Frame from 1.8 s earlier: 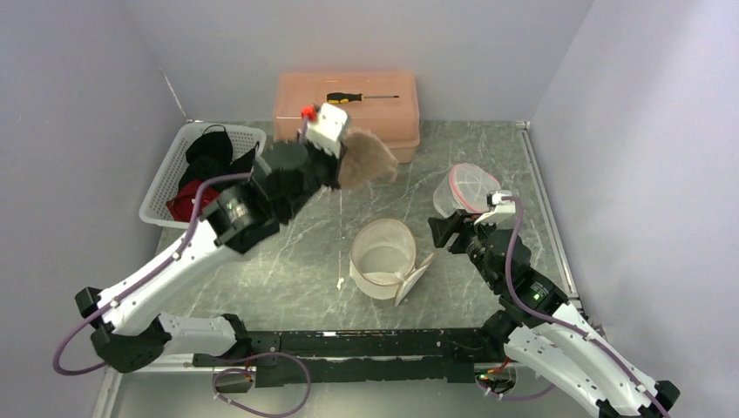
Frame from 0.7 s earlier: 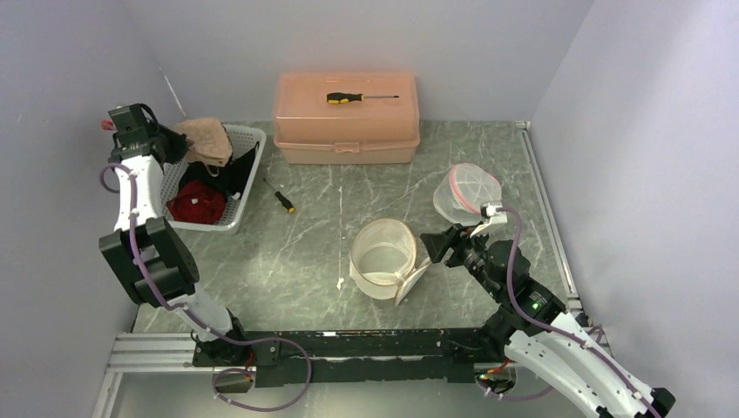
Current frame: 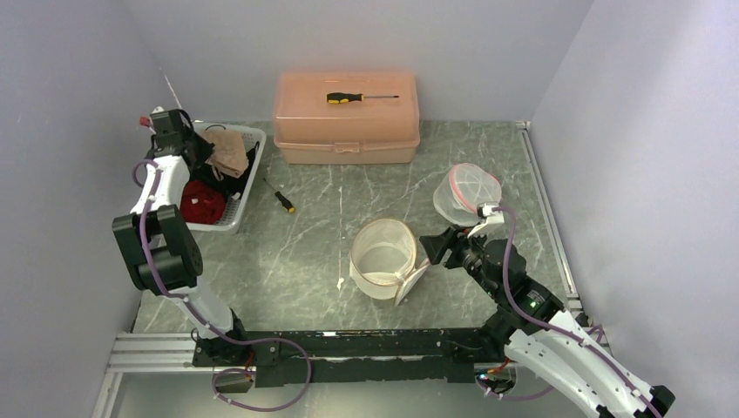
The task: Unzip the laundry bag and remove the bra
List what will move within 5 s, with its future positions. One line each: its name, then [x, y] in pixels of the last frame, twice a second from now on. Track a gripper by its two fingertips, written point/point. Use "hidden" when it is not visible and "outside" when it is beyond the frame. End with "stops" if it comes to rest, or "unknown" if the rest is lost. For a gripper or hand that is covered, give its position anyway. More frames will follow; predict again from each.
beige bra: [225, 152] [226, 165] [224, 169] [224, 173] stops
cream round laundry bag: [387, 260] [387, 260] [387, 260] [387, 260] [387, 260] [387, 260] [387, 260] [387, 260] [387, 260] [377, 258] [364, 254]
robot's left gripper: [211, 151]/[211, 151] [210, 166]/[215, 160] [204, 174]/[214, 163] [207, 159]/[214, 152] [209, 186]/[213, 181] [207, 174]/[221, 159] [310, 191]/[341, 190] [348, 222]/[371, 232] [362, 236]/[367, 238] [348, 235]/[348, 235] [325, 236]/[325, 236]
robot's right gripper: [421, 237]/[441, 235] [422, 237]/[441, 235] [423, 237]/[442, 235] [422, 237]/[442, 236] [423, 238]/[442, 236] [421, 239]/[441, 236] [423, 238]/[444, 236] [426, 239]/[446, 238] [423, 242]/[443, 240] [413, 242]/[435, 240] [409, 250]/[429, 251]

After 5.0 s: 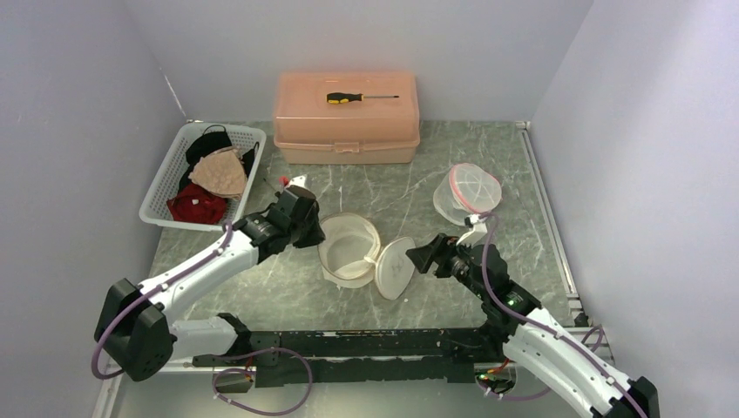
cream round laundry bag: [363, 254] [363, 254] [358, 255] [358, 255] [358, 254] [361, 252] [364, 249] [363, 246] [361, 241] [359, 240] [354, 242]
robot's left gripper: [323, 236]/[323, 236] [307, 238]/[307, 238] [298, 241]/[298, 241] [301, 242]/[301, 242] [306, 241]/[306, 241] [304, 243]/[314, 240] [310, 217]/[340, 217] [372, 231]/[398, 250] [394, 238]/[420, 262] [399, 238]/[410, 248] [403, 243]/[403, 243]
robot's right gripper: [408, 251]/[428, 252] [404, 251]/[422, 254] [408, 256]/[425, 261] [412, 261]/[422, 264] [412, 263]/[412, 263] [418, 245]/[419, 245] [425, 235]/[426, 235] [424, 233]/[425, 233] [418, 232]/[419, 232] [415, 231]/[415, 231] [411, 224]/[432, 230]

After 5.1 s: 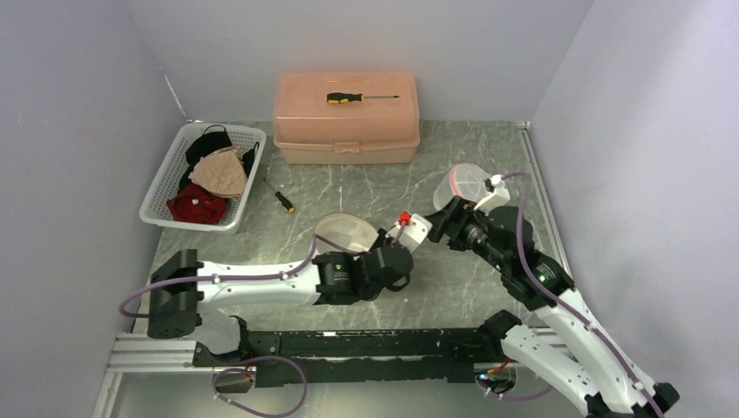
cream round laundry bag: [352, 242] [342, 237] [336, 242] [330, 246] [330, 248] [330, 252] [330, 253] [341, 254] [347, 253] [354, 257] [351, 259]
robot's left gripper: [397, 240]/[398, 241] [348, 214]/[348, 214] [320, 224]/[320, 224] [315, 226]/[315, 226] [315, 232]/[315, 232] [314, 238]/[314, 238] [313, 241]/[313, 241] [293, 252]/[309, 242] [301, 251]/[319, 242] [308, 236]/[324, 228] [304, 241]/[320, 233]
robot's right gripper: [419, 219]/[441, 225] [403, 240]/[419, 239] [381, 236]/[393, 235] [367, 241]/[378, 244] [349, 240]/[360, 245] [345, 246]/[354, 251] [348, 250]/[348, 251] [365, 248]/[366, 248] [375, 253]/[375, 253] [380, 243]/[381, 243] [371, 247]/[372, 247]

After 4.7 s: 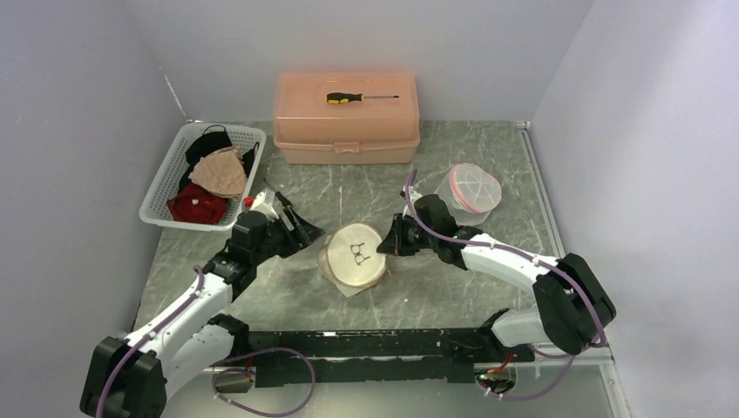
robot's left gripper: [307, 239]/[323, 231] [302, 247]/[318, 239] [301, 249]/[316, 242] [314, 242]/[327, 237] [340, 257]/[346, 256] [333, 273]/[338, 272] [333, 270]/[340, 269] [321, 258]/[339, 254] [308, 276]/[331, 267] [318, 275]/[337, 267] [326, 272]/[331, 270]
robot's right gripper: [379, 250]/[380, 250] [364, 248]/[364, 248] [369, 256]/[370, 256] [369, 256]/[384, 257] [362, 250]/[368, 249] [358, 259]/[364, 259] [357, 260]/[366, 260] [358, 243]/[378, 235] [383, 249]/[405, 244] [386, 249]/[408, 244] [390, 249]/[413, 244]

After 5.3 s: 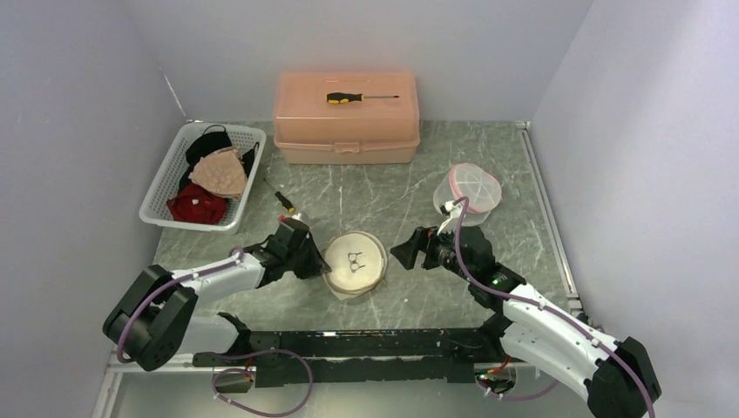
cream round laundry bag: [353, 264] [358, 233] [355, 214] [353, 196] stops
pink-trimmed mesh laundry bag: [468, 194] [468, 194] [468, 194] [468, 194] [468, 194] [468, 194] [467, 194] [464, 194] [454, 213] [429, 226] [436, 241]
robot's left gripper: [328, 269]/[329, 268] [332, 231]/[333, 231] [330, 199]/[330, 199] [322, 207]/[336, 197] [301, 209]/[323, 196] [295, 248]/[316, 236] [305, 248]/[325, 237] [305, 248]/[324, 238] [307, 248]/[326, 237] [347, 239]/[360, 225] [382, 242]/[396, 225]
robot's right gripper: [392, 249]/[416, 244] [397, 246]/[421, 241] [403, 241]/[429, 238] [414, 229]/[442, 229] [455, 181]/[485, 198] [496, 203]/[506, 231] [496, 194]/[500, 214] [493, 201]/[493, 203] [464, 190]/[465, 191] [447, 205]/[447, 205] [443, 215]/[444, 215]

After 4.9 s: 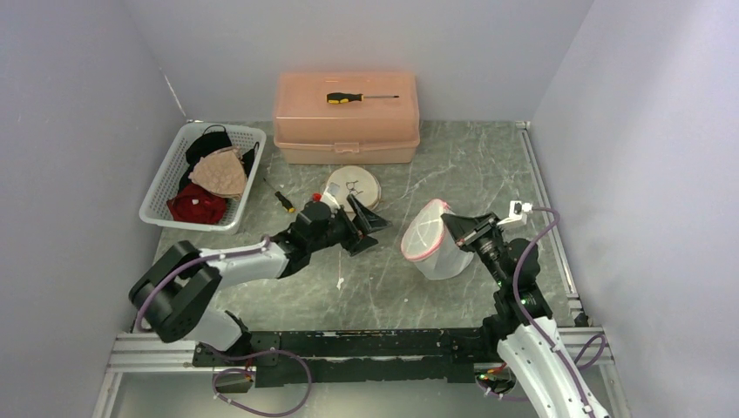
pink-trimmed mesh laundry bag: [436, 241] [436, 242] [440, 245] [440, 246] [437, 249] [406, 237] [383, 243] [372, 259] [371, 264] [379, 265] [393, 249]
robot's left gripper: [377, 241]/[391, 224] [393, 255]/[406, 239] [408, 247]/[418, 234] [409, 257]/[420, 244] [414, 250]/[415, 249] [408, 236]/[408, 236] [371, 245]/[371, 245] [370, 253]/[370, 254] [372, 258]/[372, 259] [352, 221]/[368, 244] [338, 251]/[359, 255]
robot's right gripper: [444, 214]/[444, 214] [443, 219]/[443, 219] [446, 225]/[446, 225] [454, 236]/[455, 237] [456, 242]/[457, 243] [451, 224]/[470, 231] [415, 227]/[422, 220] [394, 255]/[399, 247] [390, 260]/[395, 257] [393, 250]/[393, 250] [404, 238]/[404, 238]

